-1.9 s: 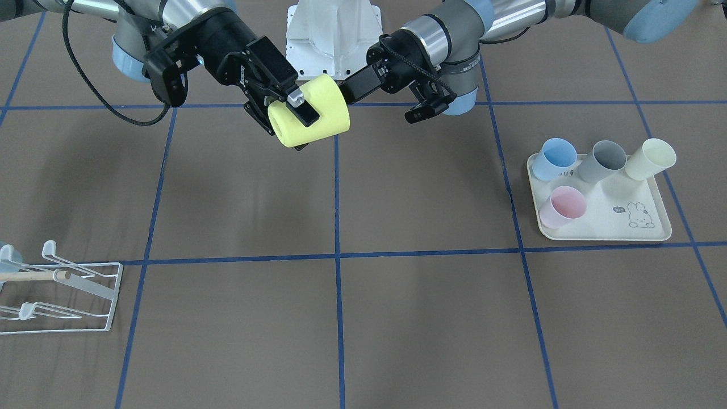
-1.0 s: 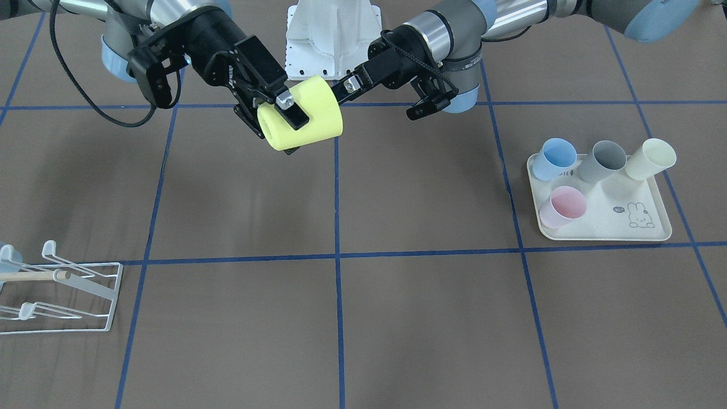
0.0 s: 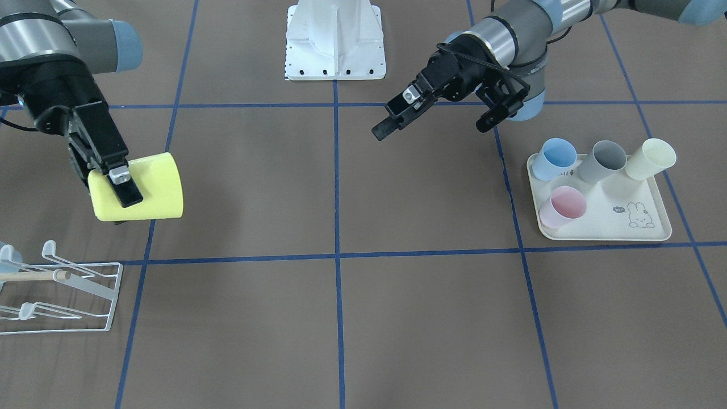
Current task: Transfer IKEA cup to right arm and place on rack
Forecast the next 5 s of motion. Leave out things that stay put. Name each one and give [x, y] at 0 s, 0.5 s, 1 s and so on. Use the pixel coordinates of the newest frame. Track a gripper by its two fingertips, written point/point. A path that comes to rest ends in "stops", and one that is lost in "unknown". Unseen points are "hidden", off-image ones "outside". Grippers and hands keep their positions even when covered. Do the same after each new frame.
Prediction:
yellow cup: [136, 187] [69, 223] [15, 249] [11, 247] [7, 245] [5, 243] [10, 244] [15, 245] [13, 245] [10, 245] [7, 245]
robot's left gripper: [375, 136]/[388, 113] [446, 158]/[447, 137] [511, 155]/[495, 135] [520, 155]/[502, 136] stops
robot's right gripper: [137, 204]/[128, 219] [72, 254]/[42, 257] outside outside outside outside [4, 259]/outside [8, 261]/outside [6, 261]/outside outside outside

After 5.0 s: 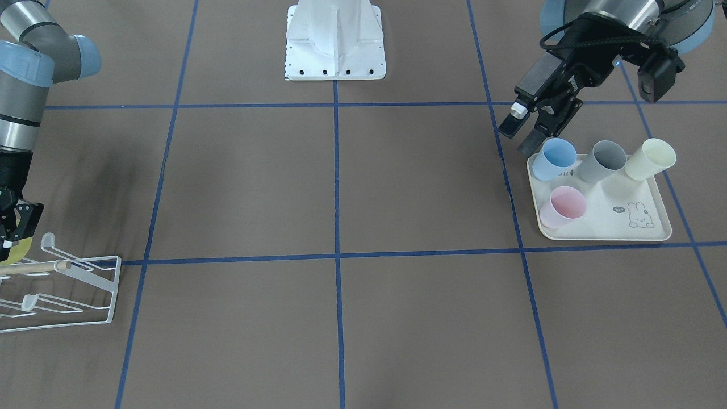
yellow cup: [7, 245] [22, 255] stops
robot's left gripper: [519, 154]/[501, 136] [519, 155]/[501, 137] [522, 156]/[503, 138] [557, 164]/[531, 149] [608, 157]/[573, 143] [626, 164]/[584, 153] [626, 189]/[581, 179] [619, 204]/[579, 195] [602, 211]/[566, 202] [593, 211]/[562, 203] [587, 211]/[563, 205]
robot's right gripper: outside [2, 258]/outside [7, 253]/outside [36, 233]/outside [78, 207]/[24, 210] [138, 186]/[99, 195] [174, 177]/[148, 187] [182, 187]/[161, 196] [187, 186]/[166, 196] stops

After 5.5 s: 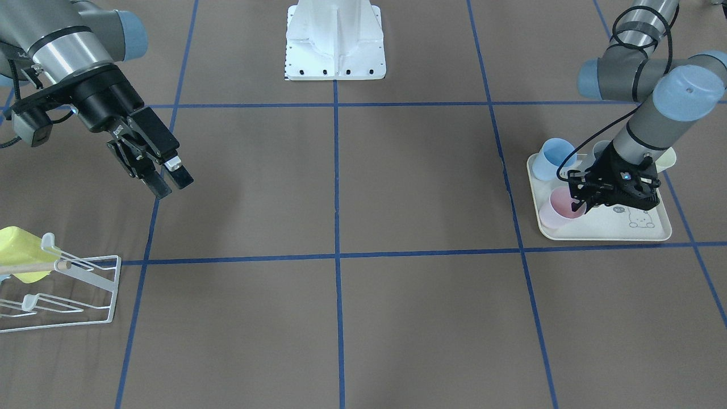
pink cup: [562, 208] [583, 213] [596, 223] [585, 247] [521, 245] [468, 216] [431, 190] [402, 164] [376, 147] [352, 135] [336, 129]
robot's left gripper: [582, 211]/[567, 207] [579, 209]/[578, 209] [619, 220]/[618, 220] [598, 239]/[597, 239] [526, 236]/[526, 236] [452, 209]/[452, 209] [450, 186]/[450, 186] [407, 162]/[408, 162] [367, 145]/[367, 145] [350, 135]/[351, 135] [333, 131]/[333, 131]
robot's right gripper: [188, 186]/[168, 195] [189, 185]/[169, 195] [192, 183]/[172, 194] [196, 180]/[175, 192] [206, 173]/[187, 187] [253, 150]/[236, 169] [296, 120]/[284, 146] [324, 123]/[311, 149] [338, 122]/[323, 148] [339, 126]/[324, 152] [339, 129]/[324, 153]

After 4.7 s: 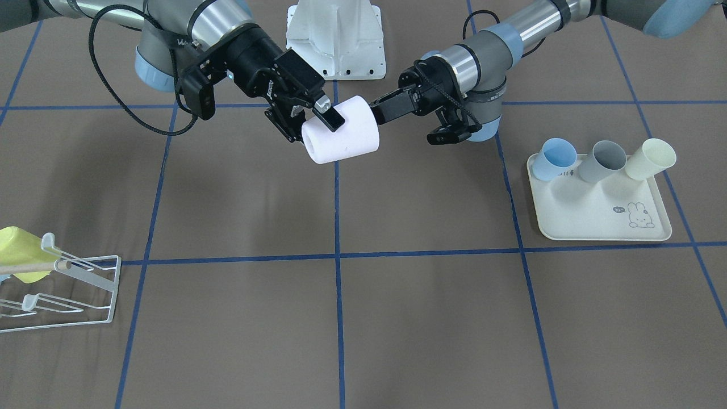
pink cup: [340, 130] [333, 129] [329, 128] [327, 129] [280, 157] [234, 185] [170, 205] [97, 221] [24, 237] [28, 230] [34, 226]
robot's left gripper: [342, 132]/[342, 132] [331, 130]/[331, 130] [333, 132]/[334, 132] [333, 131]/[349, 122] [334, 128]/[352, 117] [333, 135]/[344, 119] [348, 147]/[341, 126] [409, 156]/[395, 134] [441, 161]/[428, 140] stops
robot's right gripper: [339, 128]/[324, 153] [340, 129]/[325, 153] [340, 136]/[329, 154] [336, 136]/[326, 155] [314, 151]/[304, 170] [249, 189]/[237, 206] [171, 229]/[150, 239] [93, 265]/[60, 263] [28, 253]/outside [24, 243]/outside [47, 239]/[9, 232]

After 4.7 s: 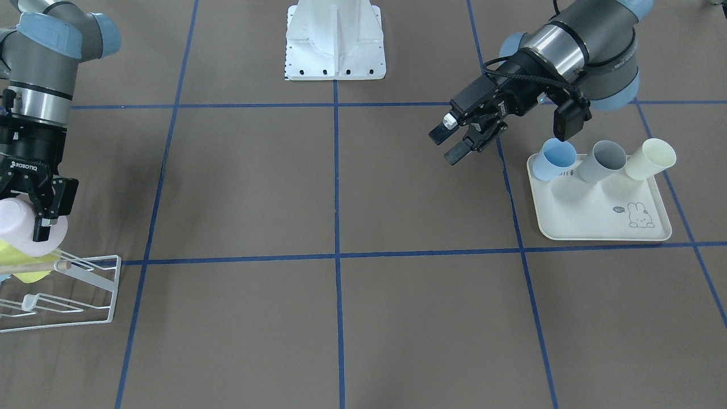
pink cup: [30, 226] [37, 227] [43, 227] [50, 232] [66, 246] stops
robot's left gripper: [445, 161]/[431, 141] [445, 162]/[432, 142] [446, 162]/[432, 142] [446, 162]/[433, 143] [450, 164]/[436, 144] [521, 177]/[501, 157] [642, 176]/[611, 157] [699, 159]/[659, 145] [712, 156]/[669, 145] [722, 165]/[682, 156] [712, 166]/[674, 157]
robot's right gripper: [38, 241]/outside [51, 240]/[13, 232] [55, 241]/[17, 233] [60, 240]/[13, 231] [68, 235]/[16, 226] [98, 206]/[47, 204] [133, 180]/[86, 185] [151, 174]/[106, 182] [159, 173]/[115, 181] [164, 174]/[121, 182] [166, 174]/[122, 182]

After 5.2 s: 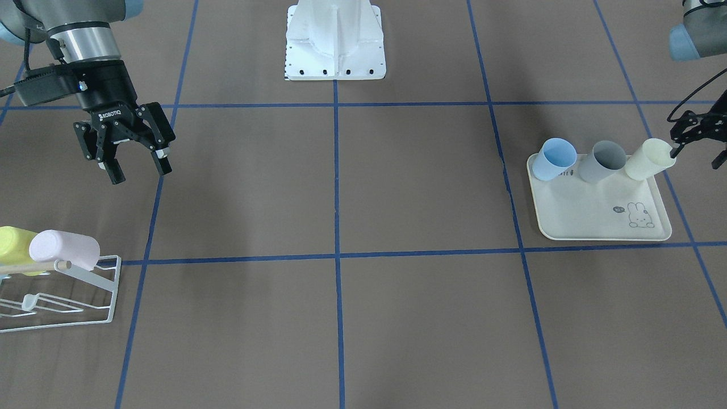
cream cup: [650, 159] [650, 159] [649, 159] [647, 158] [653, 159] [668, 168] [699, 197] [715, 226] [645, 239] [536, 220] [451, 181]
robot's left gripper: [706, 166]/[668, 156] [694, 166]/[659, 156] [683, 167]/[652, 157] [668, 165]/[655, 161] [660, 163]/[659, 162] [684, 164]/[683, 164] outside outside [661, 232]/[661, 232] [537, 216]/[537, 216] [449, 182]/[449, 182]
robot's right gripper: [166, 175]/[122, 183] [165, 176]/[122, 184] [166, 176]/[123, 184] [166, 176]/[123, 184] [168, 175]/[125, 183] [169, 174]/[126, 183] [172, 174]/[130, 183] [190, 177]/[151, 186] [208, 178]/[173, 188] [235, 171]/[209, 185] [244, 156]/[232, 176]

